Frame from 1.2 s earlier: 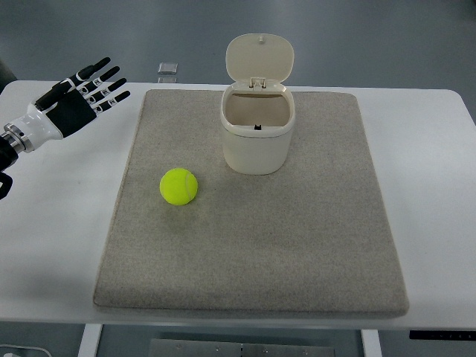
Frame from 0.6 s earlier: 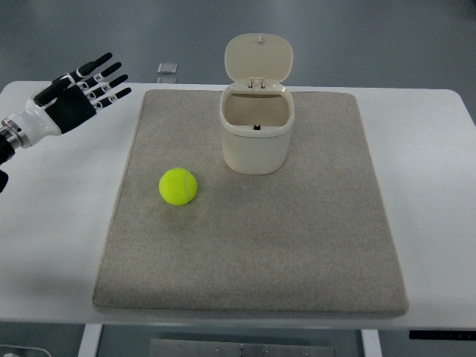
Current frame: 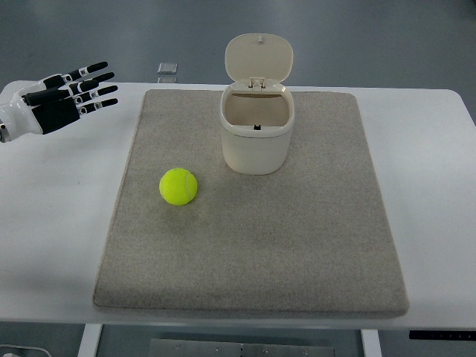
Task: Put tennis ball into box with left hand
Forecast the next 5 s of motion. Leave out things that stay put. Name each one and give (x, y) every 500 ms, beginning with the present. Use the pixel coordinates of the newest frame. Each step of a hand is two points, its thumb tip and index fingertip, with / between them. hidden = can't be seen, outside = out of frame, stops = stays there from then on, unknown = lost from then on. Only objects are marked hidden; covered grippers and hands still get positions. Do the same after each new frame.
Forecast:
yellow tennis ball: (178, 187) (178, 187) (178, 187) (178, 187) (178, 187) (175, 176) (170, 164) (166, 151) (188, 109) (231, 91) (248, 94)
left robot hand: (97, 83)/(107, 64) (108, 125)/(130, 87) (119, 167)/(154, 110) (139, 192)/(185, 142) (156, 203)/(207, 164) (158, 195)/(204, 161) (157, 182)/(197, 154) (156, 169)/(189, 146) (175, 126)/(215, 107) (215, 106)/(259, 91) (232, 109)/(274, 94)

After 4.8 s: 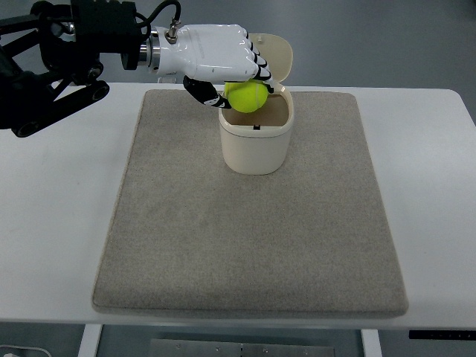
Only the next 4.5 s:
yellow tennis ball: (246, 91) (251, 97) (254, 104) (267, 124) (267, 130) stops
left robot hand: (230, 106)/(272, 91) (235, 112)/(276, 97) (237, 118)/(280, 103) (208, 126)/(263, 98) (157, 136)/(203, 82) (128, 109)/(145, 40) (108, 75)/(118, 26) (112, 73)/(124, 49) (114, 69)/(129, 58) (112, 71)/(127, 60)

